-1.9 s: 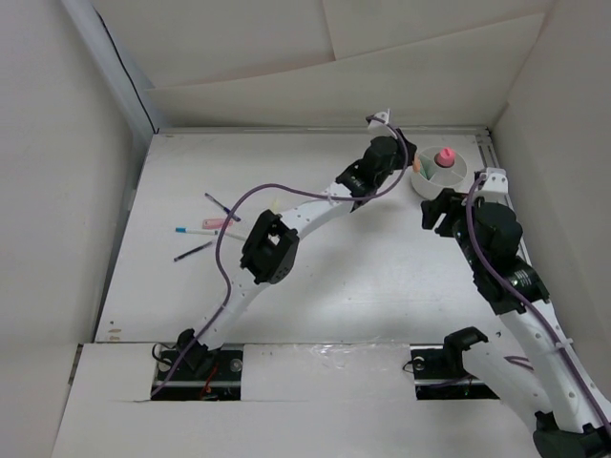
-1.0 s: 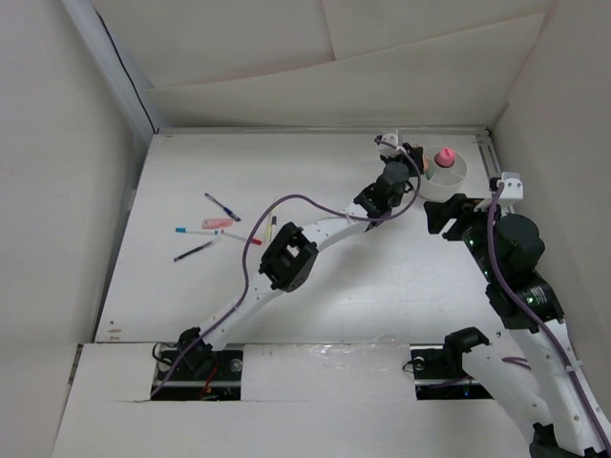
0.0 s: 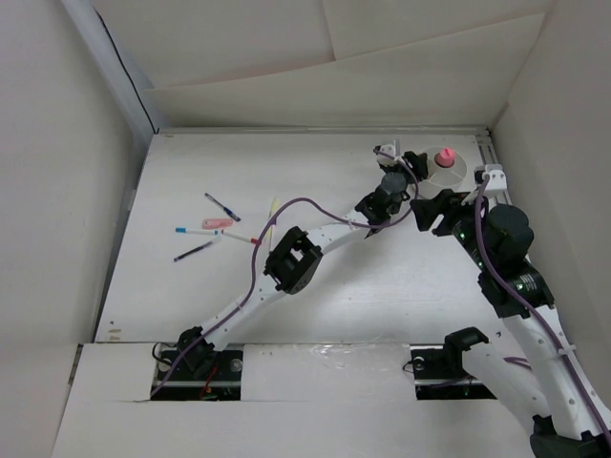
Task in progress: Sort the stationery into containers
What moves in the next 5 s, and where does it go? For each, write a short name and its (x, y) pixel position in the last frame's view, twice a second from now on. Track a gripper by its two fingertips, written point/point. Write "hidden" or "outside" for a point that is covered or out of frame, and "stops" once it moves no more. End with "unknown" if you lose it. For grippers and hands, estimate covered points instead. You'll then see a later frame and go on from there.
left gripper: (414, 154)/(427, 165) (403, 147)/(417, 159) (317, 147)/(337, 154) (239, 201)/(252, 208) (209, 213)/(212, 230) (209, 215)/(211, 232) (207, 216)/(206, 234) (209, 215)/(207, 232) (210, 214)/(208, 223) (210, 210)/(208, 216) (210, 208)/(208, 214)
right gripper: (435, 234)/(420, 229) (436, 234)/(422, 229) (410, 239)/(394, 214) (356, 263)/(338, 246) (350, 264)/(334, 249) stops

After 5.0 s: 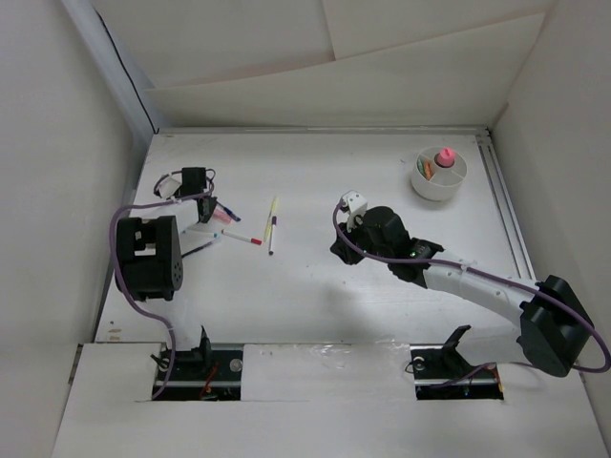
pink correction tape: (218, 215) (211, 205) (241, 202) (267, 204) (288, 209) (305, 213) (306, 216) (306, 216) (308, 215) (317, 208) (348, 188)
left gripper: (210, 208)/(208, 214) (203, 198)/(201, 203) (233, 194)/(232, 198) (260, 194)/(260, 198) (282, 197)/(281, 201) (299, 200)/(299, 203) stops
right gripper: (349, 264)/(330, 249) (347, 263)/(329, 248) (337, 267)/(316, 253) (327, 246)/(310, 235) (318, 224)/(309, 215) (310, 205)/(307, 199) (307, 204)/(305, 198) (306, 203)/(305, 199) (307, 202)/(306, 199) (316, 196)/(315, 193) (350, 175)/(349, 172)

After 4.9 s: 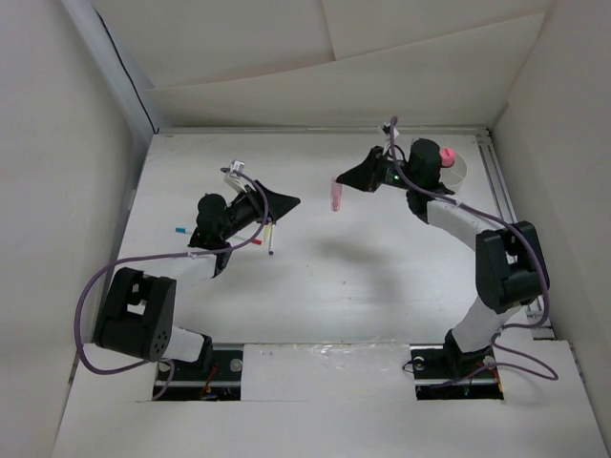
pink correction tape: (336, 195) (406, 157) (428, 143) (431, 150) (426, 158) hidden hidden (422, 164) stops
left gripper: (300, 198)/(299, 202) (299, 207)/(298, 211) (298, 206)/(297, 210) (298, 208)/(297, 212) (298, 209)/(297, 213) (297, 210)/(296, 214) (289, 208)/(288, 212) (251, 195)/(248, 210) (235, 196)/(233, 215) stops
right gripper: (337, 181)/(336, 178) (413, 146)/(412, 142) (434, 134)/(432, 130) (435, 141)/(434, 136) (427, 150)/(427, 145) (418, 164)/(418, 148) (403, 159)/(406, 135) (344, 197)/(338, 180) (286, 229)/(275, 216) (278, 232)/(265, 226) (282, 232)/(270, 231)

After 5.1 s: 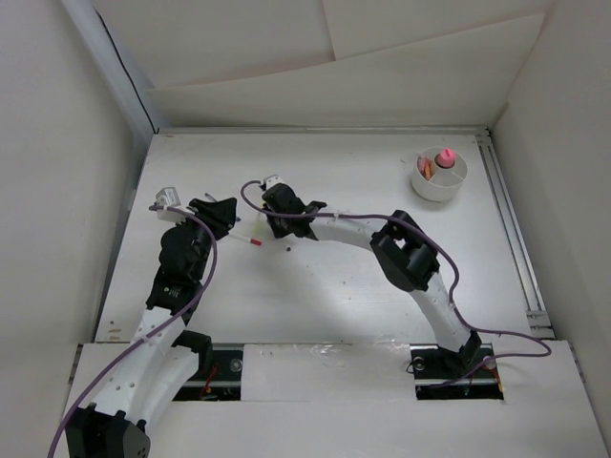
purple-capped white marker: (283, 233) (307, 245) (308, 246) (308, 246) (308, 245) (329, 232) (415, 169) (468, 158) hidden hidden hidden
left gripper: (236, 198)/(234, 218) (236, 198)/(234, 218) (236, 198)/(234, 218) (237, 198)/(235, 218) (237, 198)/(235, 218) (239, 199)/(236, 217) (249, 199)/(245, 215) (256, 199)/(251, 212) stops
right gripper: (284, 233)/(271, 233) (307, 242)/(298, 242) (306, 233)/(294, 236) (306, 231)/(296, 234) (303, 232)/(298, 234) (325, 218)/(320, 219) (420, 156)/(416, 154) (475, 150)/(472, 147) (468, 155)/(464, 153) (452, 156)/(449, 154) (452, 160)/(448, 158)

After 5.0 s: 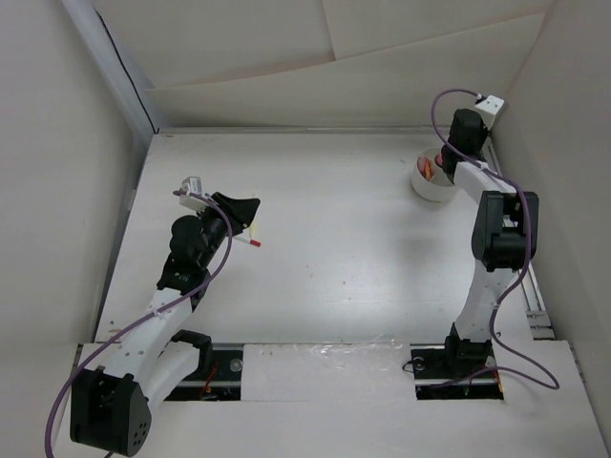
red-capped white marker: (242, 239) (242, 239) (242, 239) (242, 239) (242, 239) (241, 238) (242, 235) (248, 233) (321, 186) (341, 207) (348, 241)
left gripper: (260, 199)/(255, 212) (259, 200)/(254, 212) (251, 201)/(247, 216) (226, 198)/(226, 221) (221, 200)/(222, 224) (220, 200)/(222, 224) (219, 200)/(221, 224) (219, 200)/(221, 224) (233, 201)/(232, 220) (254, 205)/(250, 219) (257, 203)/(252, 217)
right gripper: (452, 160)/(448, 158) (454, 161)/(444, 156) (416, 149)/(409, 140) (287, 223)/(273, 210) (260, 252)/(246, 238) (263, 249)/(253, 237) (259, 243)/(257, 237) (267, 241)/(266, 237) (335, 202)/(336, 198) (354, 222)/(356, 218) (360, 257)/(363, 254)

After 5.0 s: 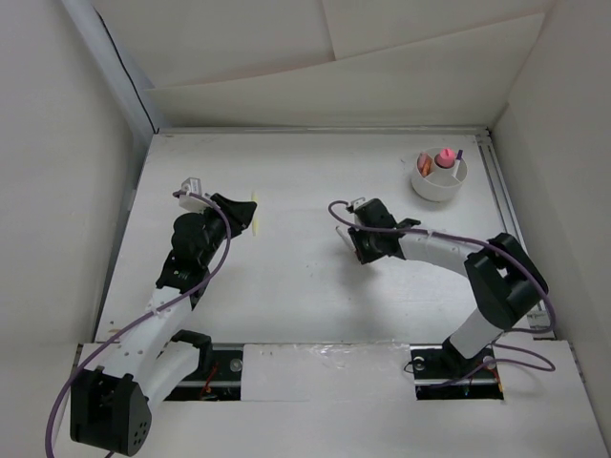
red-capped white marker: (348, 242) (350, 244) (357, 233) (367, 214) (419, 173) (474, 157) (473, 160) hidden hidden (457, 170) (457, 170)
left gripper: (257, 203)/(252, 217) (257, 203)/(252, 217) (257, 203)/(252, 217) (257, 203)/(252, 217) (257, 203)/(252, 217) (258, 203)/(253, 217) (259, 203)/(254, 217) (259, 203)/(254, 217) (257, 203)/(253, 217) (246, 203)/(244, 218) (232, 207)/(238, 220)
right gripper: (360, 259)/(364, 255) (335, 234)/(345, 228) (344, 220)/(351, 216) (357, 198)/(363, 195) (419, 157)/(422, 155) (481, 148)/(479, 144) (478, 153)/(474, 149) (464, 162)/(460, 159) (455, 169)/(448, 163) (398, 180)/(391, 160) (340, 223)/(325, 207)

